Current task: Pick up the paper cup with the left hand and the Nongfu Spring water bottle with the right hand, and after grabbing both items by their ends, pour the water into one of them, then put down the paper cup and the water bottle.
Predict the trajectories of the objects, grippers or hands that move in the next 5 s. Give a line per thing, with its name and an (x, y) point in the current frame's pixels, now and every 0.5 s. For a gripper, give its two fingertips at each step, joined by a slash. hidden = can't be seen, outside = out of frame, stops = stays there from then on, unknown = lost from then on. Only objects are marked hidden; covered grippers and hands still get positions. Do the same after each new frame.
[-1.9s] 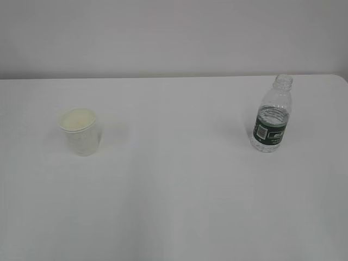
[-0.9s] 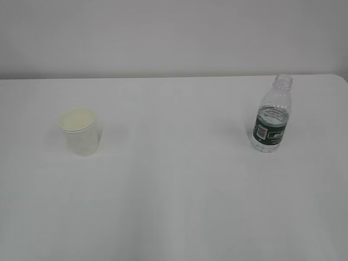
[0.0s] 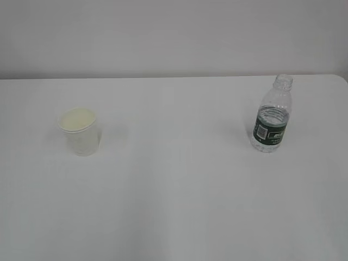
robot's left gripper: outside outside outside outside outside outside outside outside outside outside/(3, 76) (6, 98)/(26, 98)
robot's right gripper: outside outside outside outside outside outside outside outside outside (340, 114)/outside (326, 140)/outside

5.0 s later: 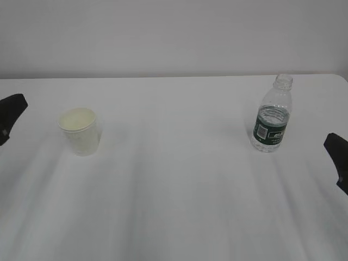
robot's left gripper: (6, 98)/(26, 98) (23, 130)/(42, 132) (26, 136)/(45, 138) stops
robot's right gripper: (326, 140)/outside (297, 184)/(325, 180) (285, 145)/(316, 141) (266, 146)/(296, 143) (258, 142)/(286, 140) (257, 122)/(285, 120) (257, 119)/(285, 118) (254, 123)/(281, 122) (254, 116)/(280, 115) (251, 124)/(276, 122) (252, 123)/(275, 121)

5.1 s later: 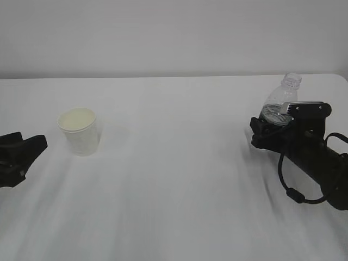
white paper cup: (80, 132) (80, 132) (80, 132) (80, 132) (80, 132) (80, 132) (80, 132) (79, 132) (79, 129) (79, 127) (82, 124)
clear water bottle with green label: (276, 115) (275, 115) (273, 115) (292, 106) (300, 103) (301, 103) (302, 98) (302, 98) (304, 97) stops
robot's left gripper: (26, 136)/(45, 138) (26, 136)/(45, 138) (26, 136)/(45, 138) (26, 136)/(45, 138) (24, 144)/(51, 146) (45, 149)/(70, 150) (60, 148)/(84, 150) (70, 130)/(93, 135) (77, 127)/(99, 132) (80, 126)/(101, 130) (83, 121)/(101, 125)
robot's right gripper: (253, 122)/(274, 121) (253, 123)/(271, 121) (252, 123)/(271, 120) (266, 118)/(287, 113) (274, 117)/(296, 111) (273, 118)/(295, 112) (274, 113)/(295, 106) (274, 113)/(296, 106) (274, 113)/(296, 105) (277, 112)/(299, 104) (278, 112)/(300, 104)

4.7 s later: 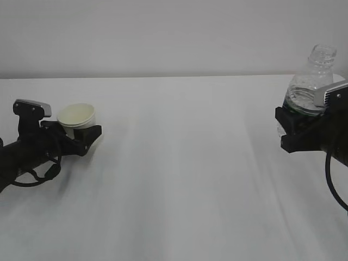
white paper cup: (79, 127) (83, 122) (88, 118) (96, 117) (125, 121) (156, 126) (194, 141) (225, 169) (232, 177) (232, 177) (236, 182)
clear water bottle with green label: (305, 96) (305, 96) (305, 96) (305, 96) (306, 100) (306, 104) (324, 109) (337, 117) (341, 122) (339, 126) (335, 127)
robot's left gripper: (81, 122)/(102, 127) (84, 121)/(100, 125) (90, 115)/(105, 119) (106, 114)/(118, 121) (138, 122)/(148, 132) (170, 121)/(179, 134) (207, 134)/(216, 150) (240, 166)/(249, 187) (243, 172)/(252, 193) (243, 172)/(252, 194) (245, 176)/(254, 198)
robot's right gripper: (278, 112)/(300, 104) (278, 111)/(300, 104) (278, 111)/(301, 104) (278, 111)/(301, 104) (278, 111)/(301, 104) (279, 121)/(301, 113) (298, 126)/(323, 118) (312, 131)/(339, 122) (314, 143)/(339, 131) (315, 145)/(338, 128) (316, 147)/(337, 126)

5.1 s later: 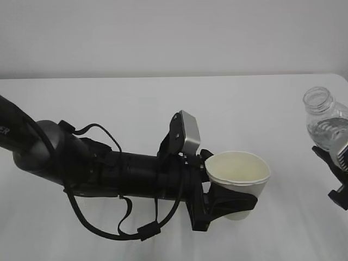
white paper cup: (238, 184) (241, 187) (245, 190) (248, 192) (248, 193) (248, 194) (245, 198) (246, 195) (252, 189) (262, 181) (262, 182)
clear water bottle with green label: (334, 127) (332, 130) (330, 133) (329, 136) (328, 137) (327, 135) stops
robot's left gripper: (249, 180)/(258, 203) (257, 185)/(268, 208) (257, 185)/(268, 208) (258, 189)/(268, 213) (258, 190)/(268, 214) (257, 191)/(267, 215) (254, 195)/(262, 221) (256, 192)/(265, 218) (262, 181)/(272, 206) (271, 177)/(282, 202) (271, 178)/(282, 202)
robot's right gripper: (317, 147)/(337, 126) (318, 149)/(335, 124) (319, 142)/(335, 116) (321, 142)/(333, 115) (320, 139)/(331, 112) (320, 138)/(332, 112) (320, 135)/(332, 108) (320, 135)/(331, 108) (321, 135)/(330, 108) (321, 134)/(330, 107) (322, 131)/(330, 103)

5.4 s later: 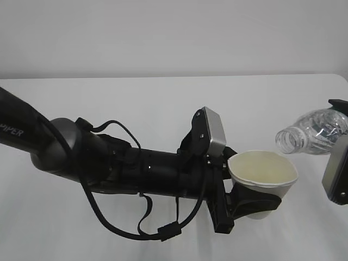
clear water bottle with green label: (327, 130) (327, 131) (328, 127) (328, 126) (327, 125) stops
robot's right gripper: (323, 129)/(332, 101) (326, 127)/(334, 100) (327, 123)/(335, 96) (328, 120)/(335, 93) (328, 119)/(335, 92) (328, 119)/(335, 92) (328, 119)/(335, 92) (328, 119)/(335, 92) (329, 117)/(335, 90) stops

